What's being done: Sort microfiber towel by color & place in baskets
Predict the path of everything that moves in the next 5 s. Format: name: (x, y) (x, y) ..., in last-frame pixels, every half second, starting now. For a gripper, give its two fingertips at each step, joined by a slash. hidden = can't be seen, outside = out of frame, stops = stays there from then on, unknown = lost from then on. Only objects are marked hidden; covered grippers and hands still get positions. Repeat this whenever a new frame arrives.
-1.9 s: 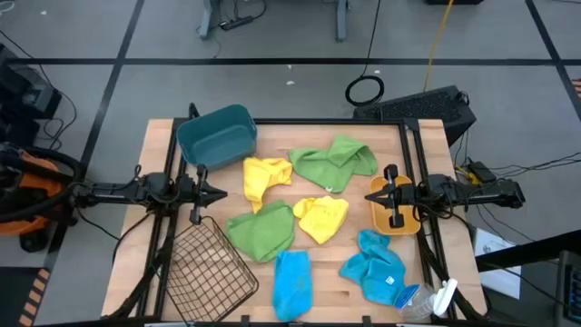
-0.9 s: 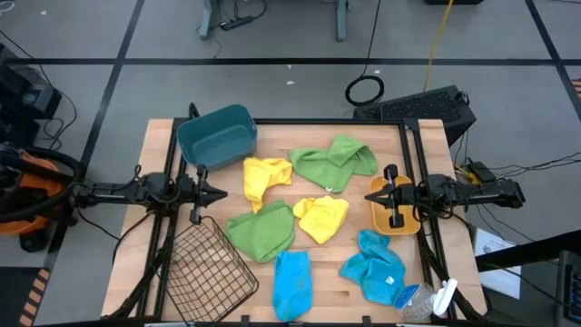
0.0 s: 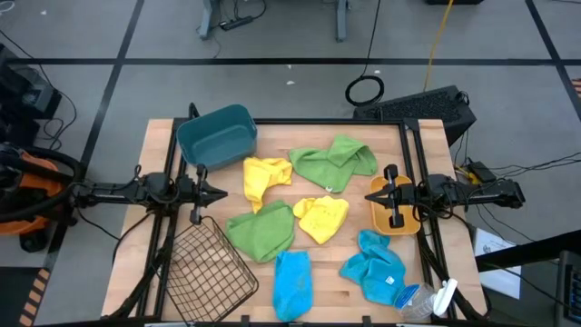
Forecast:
robot's left gripper: (228, 194)/(227, 196) (227, 192)/(227, 194) (227, 192)/(227, 194) (226, 191)/(226, 192) (215, 181)/(215, 181) (218, 170)/(218, 170) (252, 175)/(252, 176) (267, 183)/(267, 185) (268, 184)/(268, 185) (271, 195)/(271, 196) (273, 199)/(273, 200)
robot's right gripper: (365, 198)/(365, 198) (365, 198)/(365, 198) (365, 198)/(365, 198) (365, 198)/(365, 198) (365, 198)/(365, 198) (365, 198)/(365, 198) (365, 198)/(365, 198) (374, 189)/(374, 189) (362, 181)/(362, 181) (333, 197)/(333, 197) (323, 210)/(323, 210)

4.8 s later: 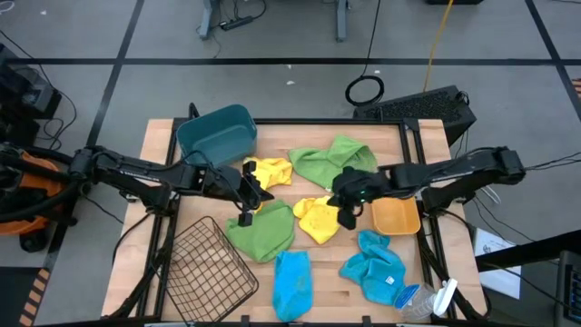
yellow microfiber towel: (264, 178) (264, 178) (264, 178) (265, 178) (266, 178) (271, 177) (279, 180) (284, 192) (284, 198) (285, 199) (289, 200)
robot's left gripper: (273, 197)/(273, 198) (268, 201)/(268, 202) (262, 180)/(262, 194) (257, 173)/(258, 190) (255, 178)/(256, 194) (259, 183)/(260, 185) (267, 179)/(267, 180) (279, 194)/(278, 196) (280, 202)/(280, 204) (275, 214)/(273, 226) (262, 216)/(261, 233)
robot's right gripper: (327, 204)/(327, 204) (321, 218)/(321, 218) (311, 215)/(311, 215) (307, 214)/(307, 214) (307, 211)/(307, 211) (307, 210)/(307, 210) (286, 212)/(288, 206) (277, 202)/(288, 180) (278, 201)/(284, 187) (281, 196)/(282, 194) (288, 199)/(288, 198)

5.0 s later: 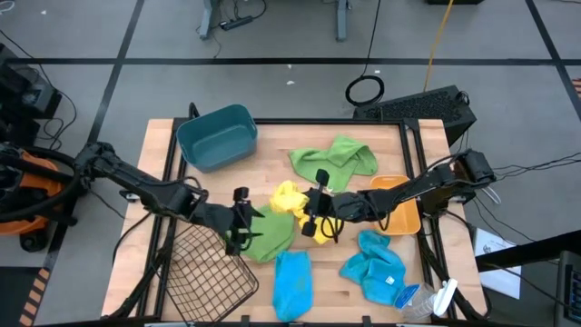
yellow microfiber towel: (289, 199) (287, 221) (291, 234) (294, 242) (296, 237) (295, 226) (290, 221) (286, 213) (281, 216) (281, 221) (282, 225)
robot's left gripper: (263, 217)/(261, 233) (264, 212)/(264, 229) (277, 240)/(272, 258) (284, 237)/(280, 254) (290, 221)/(288, 236) (282, 213)/(282, 216) (270, 206)/(271, 207) (268, 202)/(268, 204) (261, 209)/(262, 211) (264, 213)/(264, 215) (273, 213)/(273, 214)
robot's right gripper: (288, 198)/(288, 197) (283, 219)/(283, 218) (289, 242)/(288, 240) (289, 243)/(289, 241) (288, 237)/(288, 234) (293, 232)/(298, 215) (297, 244)/(301, 222) (306, 240)/(312, 219) (314, 238)/(320, 219) (299, 230)/(301, 224) (289, 232)/(290, 226)

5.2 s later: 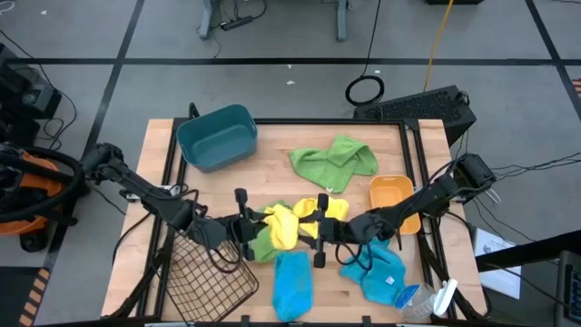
yellow microfiber towel: (282, 226) (284, 239) (281, 244) (278, 244) (281, 232) (290, 219) (293, 217) (295, 217) (296, 216) (299, 218) (291, 218)
robot's left gripper: (276, 217)/(276, 218) (280, 227)/(280, 229) (281, 232)/(280, 237) (279, 228)/(276, 248) (261, 221)/(261, 242) (267, 209)/(272, 230) (285, 214)/(288, 236) (292, 213)/(295, 234) (295, 212)/(297, 224) (296, 220)/(296, 222) (284, 217)/(284, 219)
robot's right gripper: (287, 233)/(288, 221) (286, 244)/(287, 215) (283, 248)/(282, 226) (276, 238)/(276, 236) (282, 231)/(282, 230) (293, 213)/(293, 213) (293, 214)/(293, 213) (294, 213)/(294, 212) (293, 214)/(293, 213) (298, 225)/(304, 213) (303, 234)/(311, 218)

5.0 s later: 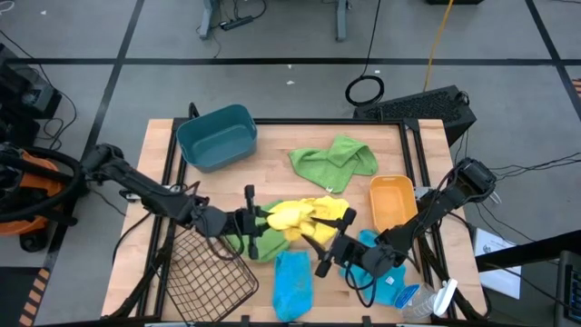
yellow microfiber towel: (291, 218) (273, 196) (254, 182) (246, 179) (246, 180) (244, 176) (232, 157) (217, 145) (210, 139) stops
robot's left gripper: (284, 217)/(284, 219) (269, 199)/(270, 202) (243, 180)/(244, 182) (238, 179)/(239, 181) (239, 180)/(240, 182) (238, 179)/(239, 182) (226, 155)/(228, 157) (213, 145)/(214, 147) (205, 139)/(207, 140) stops

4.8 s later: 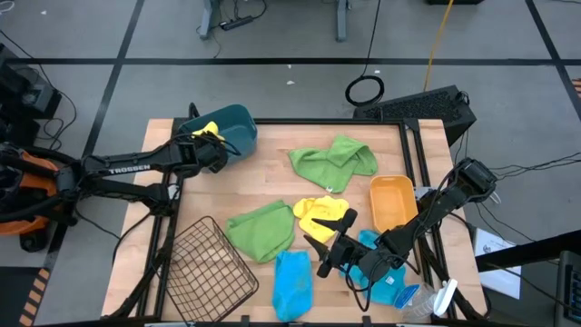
yellow microfiber towel: (321, 217) (321, 217) (321, 217) (321, 217) (321, 217) (321, 217) (321, 217) (321, 217) (323, 215) (320, 215) (305, 227)
robot's left gripper: (204, 139)/(205, 140) (203, 138)/(208, 143) (200, 137)/(209, 146) (202, 139)/(212, 149) (230, 153)/(239, 165) (241, 168)/(247, 182) (243, 170)/(249, 185) (247, 173)/(252, 187) (248, 175)/(253, 190) (249, 175)/(254, 190) (254, 180)/(258, 195)
robot's right gripper: (304, 234)/(312, 219) (304, 234)/(312, 219) (305, 235)/(312, 219) (305, 235)/(312, 219) (306, 243)/(311, 228) (323, 230)/(331, 213) (333, 216)/(343, 200) (331, 211)/(340, 195) (331, 213)/(338, 200) (332, 211)/(332, 210) (309, 218)/(309, 217)

